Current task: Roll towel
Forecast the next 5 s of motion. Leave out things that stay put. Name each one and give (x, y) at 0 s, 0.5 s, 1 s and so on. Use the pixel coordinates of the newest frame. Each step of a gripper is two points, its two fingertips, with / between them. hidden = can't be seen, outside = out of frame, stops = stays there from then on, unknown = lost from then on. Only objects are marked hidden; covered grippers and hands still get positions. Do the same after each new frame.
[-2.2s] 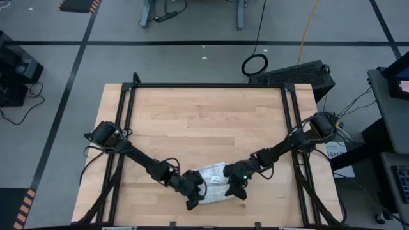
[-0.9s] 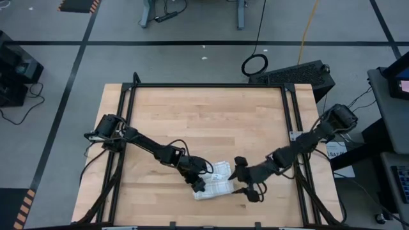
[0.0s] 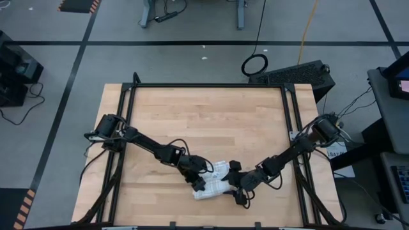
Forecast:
robot's left gripper: (200, 187)/(202, 189) (194, 174)/(197, 179) (199, 168)/(199, 177) (199, 181)/(198, 197) (201, 183)/(200, 199) (202, 177)/(202, 192) (202, 178)/(204, 189) (202, 186)/(203, 193) (200, 187)/(202, 192) (201, 186)/(203, 190) (201, 184)/(203, 188)
robot's right gripper: (224, 193)/(222, 181) (224, 193)/(223, 181) (225, 192)/(223, 181) (225, 192)/(223, 181) (224, 192)/(223, 181) (225, 192)/(223, 181) (224, 191)/(224, 182) (225, 192)/(224, 187) (226, 193)/(226, 189) (231, 193)/(231, 188) (232, 191)/(231, 180)

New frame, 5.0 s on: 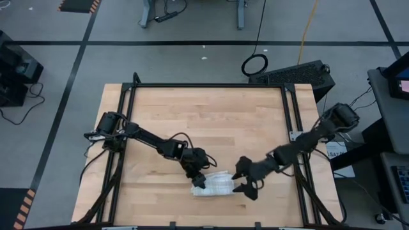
robot's left gripper: (201, 184)/(203, 188) (202, 182)/(204, 186) (202, 182)/(205, 186) (198, 174)/(201, 179) (199, 163)/(199, 172) (202, 172)/(200, 189) (201, 174)/(199, 192) (198, 176)/(198, 193) (199, 176)/(200, 191) (197, 178)/(196, 193) (196, 176)/(196, 190)
robot's right gripper: (232, 191)/(231, 180) (228, 191)/(226, 177) (224, 193)/(224, 179) (224, 193)/(224, 180) (224, 192)/(224, 179) (224, 192)/(224, 179) (225, 192)/(224, 179) (227, 188)/(227, 175) stops

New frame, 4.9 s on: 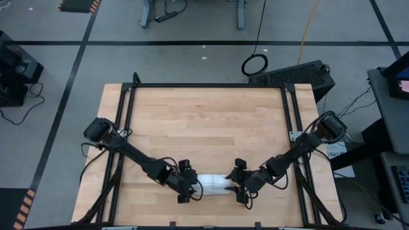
white checked towel: (213, 184) (212, 182) (214, 162) (214, 164) (214, 169) (214, 169) (215, 168) (216, 165) (221, 154) (226, 147) (223, 152)
robot's left gripper: (196, 176)/(196, 191) (196, 174)/(196, 189) (201, 155)/(200, 165) (198, 151)/(198, 160) (197, 164)/(196, 173) (199, 160)/(199, 166) (200, 160)/(200, 166) (200, 160)/(200, 166) (202, 148)/(204, 154) (210, 147)/(212, 153) (202, 150)/(203, 156)
robot's right gripper: (226, 188)/(226, 179) (225, 186)/(225, 181) (226, 168)/(226, 165) (228, 160)/(228, 157) (228, 168)/(228, 165) (232, 169)/(232, 160) (223, 174)/(226, 160) (227, 170)/(229, 157) (241, 165)/(245, 155) (234, 154)/(240, 148) (243, 156)/(248, 148)

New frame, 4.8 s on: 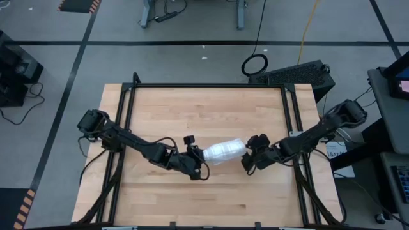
white checked towel: (225, 151) (220, 153) (222, 149) (224, 151) (221, 153) (221, 155) (222, 153) (222, 156) (223, 155) (224, 152) (224, 142)
robot's left gripper: (208, 151)/(209, 158) (203, 150)/(204, 156) (204, 146)/(206, 153) (209, 152)/(209, 158) (204, 151)/(205, 158) (205, 151)/(205, 157) (207, 147)/(207, 154) (207, 149)/(207, 156) (209, 149)/(208, 156) (208, 146)/(208, 153) (183, 136)/(187, 145)
robot's right gripper: (238, 153)/(244, 146) (240, 158)/(243, 147) (236, 156)/(240, 140) (236, 156)/(238, 138) (242, 161)/(244, 146) (249, 161)/(247, 141) (229, 162)/(227, 142) (223, 160)/(221, 140) (218, 164)/(217, 147) (218, 156)/(218, 150) (220, 145)/(221, 139)

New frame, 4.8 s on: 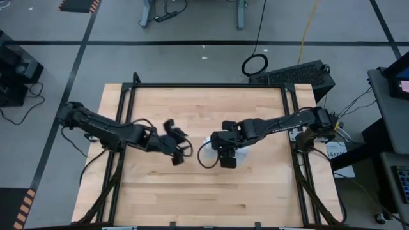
white checked towel: (226, 147) (222, 135) (219, 124) (220, 132) (220, 139) (220, 143) (221, 146) (221, 146) (221, 147) (222, 154) (222, 159)
robot's left gripper: (191, 137)/(193, 147) (184, 139)/(190, 145) (184, 150)/(190, 153) (185, 150)/(190, 153) (184, 141)/(190, 144) (191, 138)/(196, 141) (205, 143)/(208, 146) (205, 149)/(207, 153) (205, 149)/(207, 155) stops
robot's right gripper: (221, 151)/(221, 145) (219, 132)/(220, 126) (213, 122)/(215, 117) (217, 127)/(217, 123) (215, 141)/(215, 134) (214, 153)/(215, 140) (215, 158)/(216, 142) (213, 157)/(214, 141) (213, 158)/(214, 142) (217, 161)/(218, 145) (231, 155)/(236, 140)

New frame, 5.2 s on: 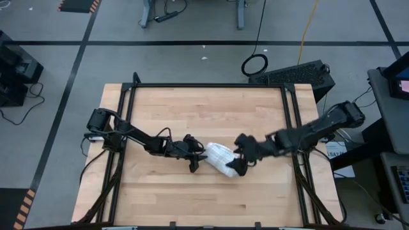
white checked towel: (222, 160) (222, 159) (222, 160) (222, 159) (220, 158) (219, 156) (217, 153) (216, 152) (215, 149) stops
robot's left gripper: (205, 151)/(207, 157) (204, 145)/(206, 152) (204, 135)/(205, 141) (221, 144)/(221, 151) (214, 146)/(215, 153) (209, 145)/(210, 151) (207, 144)/(210, 149) (216, 137)/(218, 142) (216, 144)/(217, 149) (214, 136)/(215, 142) (208, 145)/(208, 150)
robot's right gripper: (227, 164)/(234, 151) (226, 175)/(234, 167) (236, 189)/(237, 187) (229, 184)/(229, 184) (231, 177)/(231, 177) (240, 185)/(240, 185) (227, 174)/(227, 174) (229, 167)/(229, 167) (233, 161)/(233, 161) (232, 158)/(232, 158) (220, 147)/(220, 147)

